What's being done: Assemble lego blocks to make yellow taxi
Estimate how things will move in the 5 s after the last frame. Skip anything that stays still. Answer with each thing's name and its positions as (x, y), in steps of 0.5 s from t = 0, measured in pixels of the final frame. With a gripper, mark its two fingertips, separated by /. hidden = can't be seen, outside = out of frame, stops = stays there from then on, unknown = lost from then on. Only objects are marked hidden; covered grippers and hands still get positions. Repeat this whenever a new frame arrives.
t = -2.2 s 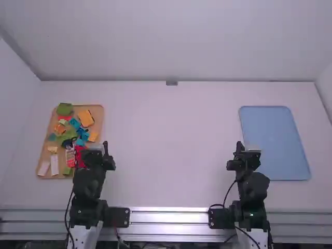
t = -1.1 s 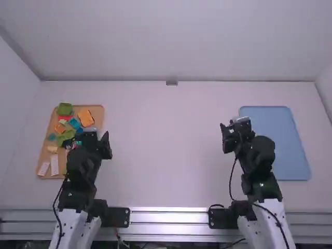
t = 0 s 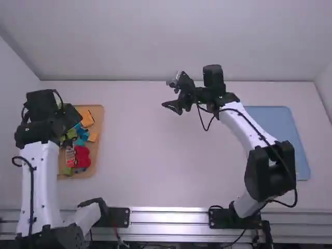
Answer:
robot's left gripper: (53, 130)/(74, 115) (38, 133)/(58, 114) (48, 124)/(67, 109) (70, 103)/(92, 94) (77, 116)/(96, 109) (84, 119)/(97, 114) (81, 117)/(96, 111) (80, 122)/(94, 117) (82, 125)/(96, 119) (84, 125)/(94, 119) (80, 117)/(91, 112)
robot's right gripper: (163, 103)/(170, 85) (161, 108)/(164, 88) (155, 113)/(156, 92) (154, 114)/(156, 92) (154, 116)/(156, 95) (155, 118)/(156, 96) (156, 117)/(157, 95) (156, 117)/(158, 95) (156, 117)/(158, 95) (156, 117)/(158, 95) (161, 114)/(163, 93)

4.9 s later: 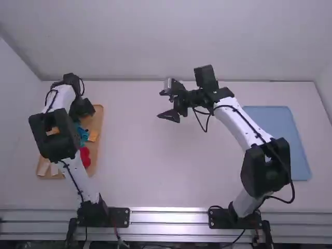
robot's left gripper: (81, 120)/(91, 115) (119, 125)/(130, 129) (157, 138)/(161, 150) (166, 149)/(165, 160) (161, 139)/(162, 159) (112, 115)/(132, 123) (65, 137)/(86, 124) (35, 167)/(46, 143) (33, 167)/(41, 143) (44, 150)/(56, 131) (47, 156)/(53, 143)
robot's right gripper: (159, 115)/(160, 94) (166, 112)/(167, 92) (180, 124)/(180, 99) (180, 127)/(180, 101) (178, 127)/(177, 101) (171, 125)/(169, 99) (161, 121)/(158, 97) (157, 125)/(155, 102) (153, 126)/(150, 102) stops

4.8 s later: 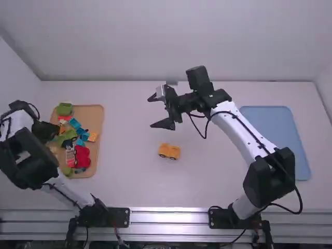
robot's left gripper: (49, 150)/(57, 136) (49, 154)/(54, 144) (52, 154)/(55, 146) (55, 151)/(57, 144) (55, 153)/(58, 147) (57, 154)/(59, 150) (60, 151)/(62, 148) (45, 133)/(47, 129) (110, 123)/(114, 124) (138, 117)/(142, 119) (152, 106)/(156, 108)
robot's right gripper: (151, 125)/(148, 101) (151, 126)/(149, 102) (151, 126)/(149, 102) (152, 126)/(149, 102) (152, 126)/(149, 102) (152, 126)/(149, 102) (152, 126)/(149, 102) (148, 116)/(148, 93) (150, 112)/(153, 99) (153, 118)/(154, 105) (156, 112)/(160, 97)

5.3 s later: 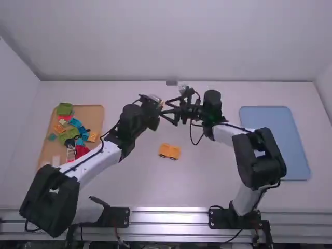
small pale yellow lego brick: (160, 104) (167, 106) (167, 107) (168, 107) (168, 108) (170, 112) (164, 115) (165, 115) (164, 116) (155, 117) hidden
robot's left gripper: (158, 105)/(162, 107) (165, 106)/(168, 108) (167, 108)/(171, 110) (166, 109)/(170, 111) (157, 105)/(176, 113) (156, 105)/(167, 120) (165, 115)/(169, 129) (165, 115)/(167, 121) (165, 119)/(167, 124) (152, 114)/(157, 116) (138, 131)/(144, 131)
robot's right gripper: (160, 113)/(166, 103) (167, 109)/(172, 97) (165, 110)/(169, 101) (163, 107)/(166, 103) (168, 101)/(169, 98) (168, 108)/(167, 104) (163, 114)/(162, 109) (164, 116)/(162, 111) (167, 111)/(164, 92) (193, 89)/(210, 83) (176, 118)/(190, 100)

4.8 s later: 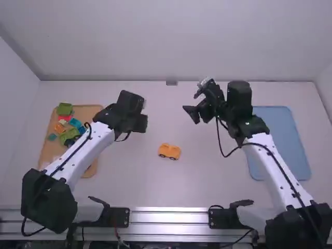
robot's left gripper: (139, 122)/(145, 123) (140, 141)/(145, 140) (139, 153)/(143, 148) (142, 155)/(143, 150) (143, 161)/(143, 142) (127, 127)/(135, 106) (104, 108)/(128, 109) (133, 128)/(133, 149) (146, 134)/(143, 156) (141, 136)/(144, 155) (141, 144)/(143, 157)
robot's right gripper: (183, 107)/(200, 91) (170, 119)/(185, 101) (171, 119)/(185, 101) (171, 119)/(185, 101) (171, 119)/(185, 101) (172, 118)/(183, 96) (181, 112)/(194, 95) (173, 118)/(185, 98) (173, 118)/(185, 98) (168, 122)/(179, 101) (168, 122)/(179, 101)

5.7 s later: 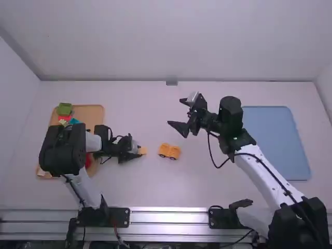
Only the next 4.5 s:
small pale yellow lego brick: (142, 150) (142, 151) (144, 151) (148, 148) (149, 141) (159, 143) (163, 148) (163, 149) (163, 151) (164, 148)
robot's left gripper: (141, 149)/(142, 156) (142, 148)/(143, 156) (144, 148)/(144, 154) (147, 147)/(147, 153) (148, 139)/(149, 145) (164, 141)/(163, 146) (162, 144)/(161, 150) (161, 145)/(161, 151) (162, 149)/(161, 155) (166, 148)/(166, 154)
robot's right gripper: (168, 122)/(179, 101) (168, 122)/(179, 101) (168, 122)/(179, 101) (169, 127)/(179, 107) (179, 138)/(191, 119) (178, 160)/(188, 141) (171, 158)/(177, 140) (167, 160)/(172, 143) (169, 157)/(170, 146) (171, 156)/(171, 146)

